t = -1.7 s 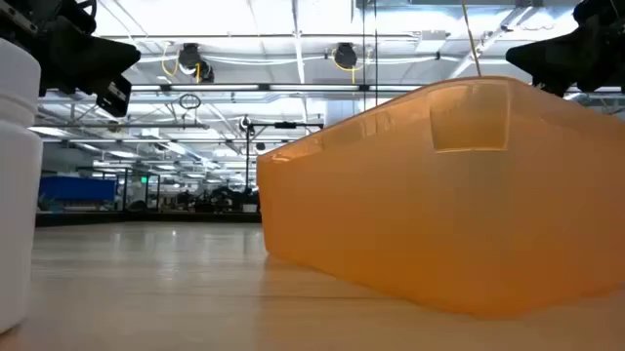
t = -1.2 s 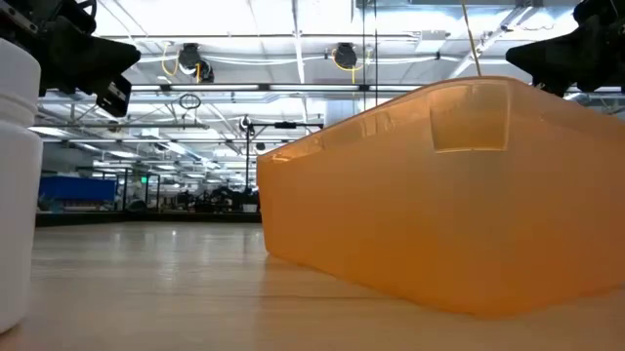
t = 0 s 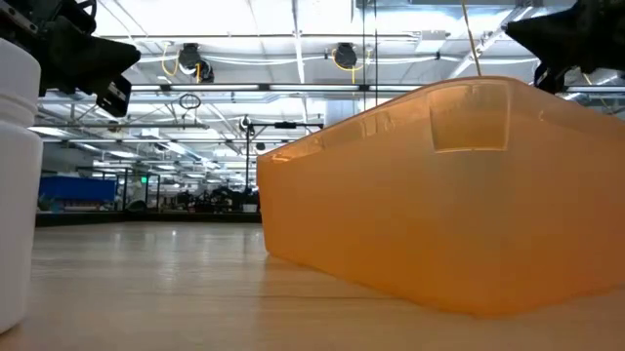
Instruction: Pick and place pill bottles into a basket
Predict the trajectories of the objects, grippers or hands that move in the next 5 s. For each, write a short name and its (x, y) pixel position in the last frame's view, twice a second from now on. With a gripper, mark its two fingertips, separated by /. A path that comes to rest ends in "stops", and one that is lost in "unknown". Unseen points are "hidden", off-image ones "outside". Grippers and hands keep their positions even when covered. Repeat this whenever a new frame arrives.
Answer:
robot's right gripper: (524, 30)/(524, 30) (550, 36)/(550, 36) outside outside outside outside outside outside outside (494, 97)/(487, 101) (412, 43)/(404, 53)

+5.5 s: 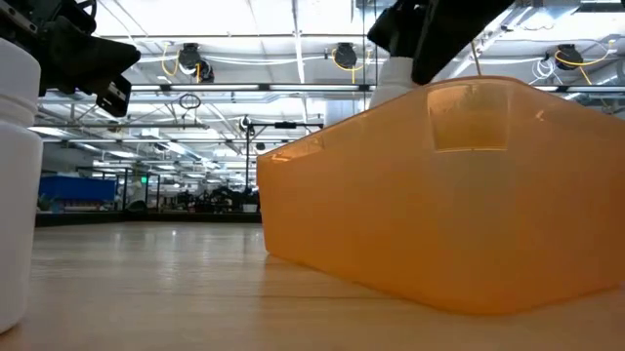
robot's right gripper: (408, 83)/(391, 97) (391, 146)/(375, 157) (378, 162)/(364, 173) (378, 135)/(360, 152) (580, 7)/(540, 61) outside outside outside outside outside outside

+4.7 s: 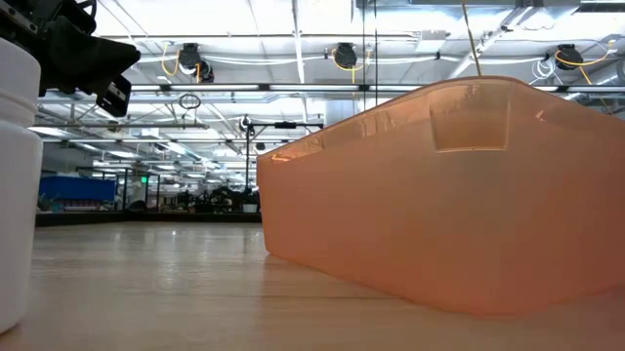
robot's right gripper: outside outside outside outside/(437, 27) (458, 121)/(431, 140) (480, 168)/(444, 180) (468, 162)/(425, 177) (465, 149)/(412, 169) outside/(450, 17) outside outside

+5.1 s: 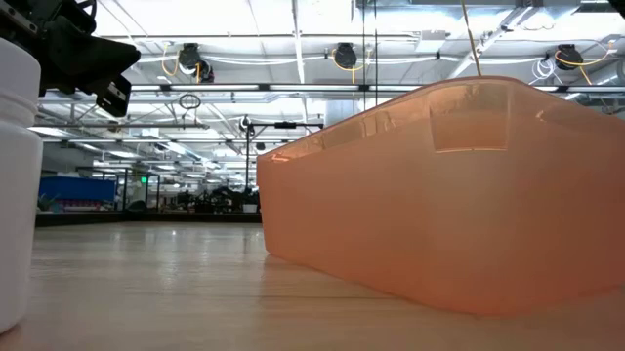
white pill bottle: hidden hidden hidden hidden hidden (437, 20) (396, 88) hidden hidden hidden hidden
robot's right gripper: outside outside outside outside outside outside (377, 56)/(359, 77) (354, 152)/(340, 159) (332, 151)/(321, 158) (334, 148)/(320, 156) (321, 117)/(304, 129)

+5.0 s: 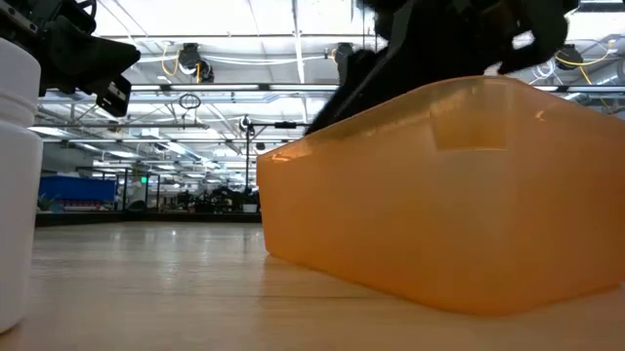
white pill bottle: (14, 183) (14, 183) (14, 183) (14, 183) (14, 183) (14, 183) (14, 183) (14, 183) (14, 183) (19, 184) (29, 185)
robot's left gripper: (137, 52)/(133, 48) (137, 52)/(133, 48) (138, 46)/(134, 42) (141, 22)/(137, 17) (157, 27)/(153, 21) (228, 45)/outside (179, 15)/outside (62, 42)/outside (42, 109)/outside (47, 187)/outside (106, 185)/outside
robot's right gripper: (321, 117)/(304, 129) outside outside outside outside (571, 34)/(571, 34) (570, 63)/(569, 64) stops

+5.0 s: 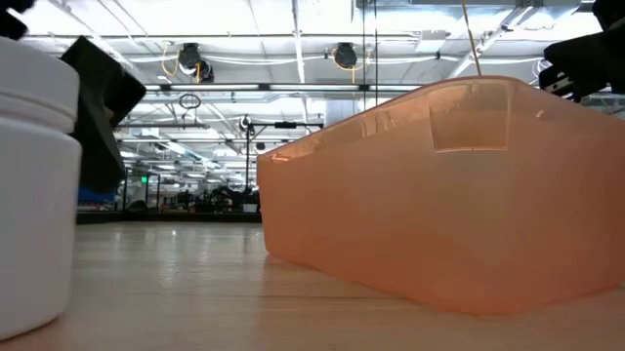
white pill bottle: (29, 185) (95, 132) (205, 81) (345, 30) (392, 73) hidden hidden hidden hidden hidden hidden
robot's left gripper: (106, 185)/outside (122, 139)/outside outside outside (411, 70)/(406, 40) (463, 168)/(473, 161) (457, 172)/(469, 163) (446, 154)/(456, 139) outside (51, 48)/outside (33, 135)/outside

